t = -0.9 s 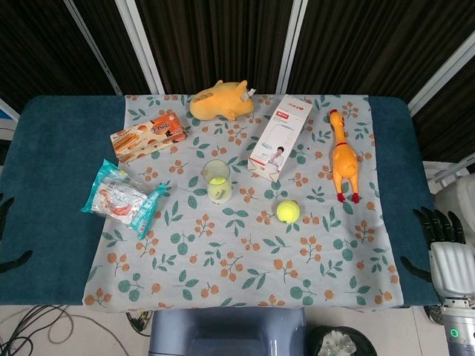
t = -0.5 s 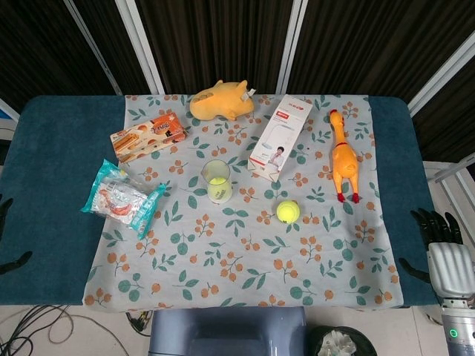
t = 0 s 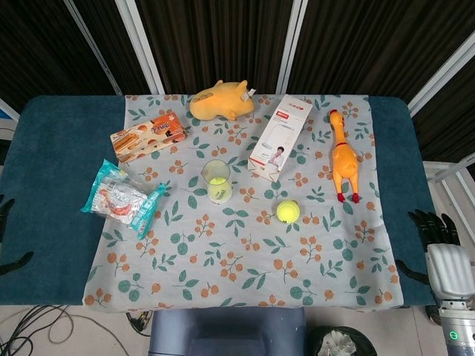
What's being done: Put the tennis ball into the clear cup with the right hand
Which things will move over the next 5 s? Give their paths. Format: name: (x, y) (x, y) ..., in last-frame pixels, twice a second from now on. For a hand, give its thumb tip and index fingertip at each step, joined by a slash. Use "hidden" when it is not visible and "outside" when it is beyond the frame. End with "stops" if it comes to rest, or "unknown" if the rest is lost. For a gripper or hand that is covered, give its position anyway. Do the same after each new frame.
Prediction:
yellow tennis ball: (288, 211) (288, 211) (288, 211) (288, 211) (288, 211) (286, 214) (285, 192) (264, 159) (222, 157) (216, 172) (216, 179)
left robot hand: (33, 253)/(14, 199) (32, 253)/(13, 199) (32, 252)/(13, 198) (30, 251)/(10, 198) (28, 250)/(7, 197) (27, 249)/(5, 197) (25, 250)/(2, 197) (25, 251)/(2, 197) (23, 250)/(0, 198) (21, 250)/(0, 198) (19, 249)/(0, 198)
right robot hand: (396, 260)/(408, 212) (363, 253)/(367, 202) (329, 246)/(327, 196) (300, 240)/(295, 194) (286, 234)/(281, 194) (280, 225)/(279, 202) (277, 204)/(276, 181) (257, 173)/(255, 146) (214, 171)/(212, 145) (210, 182)/(206, 154) (231, 188)/(226, 145)

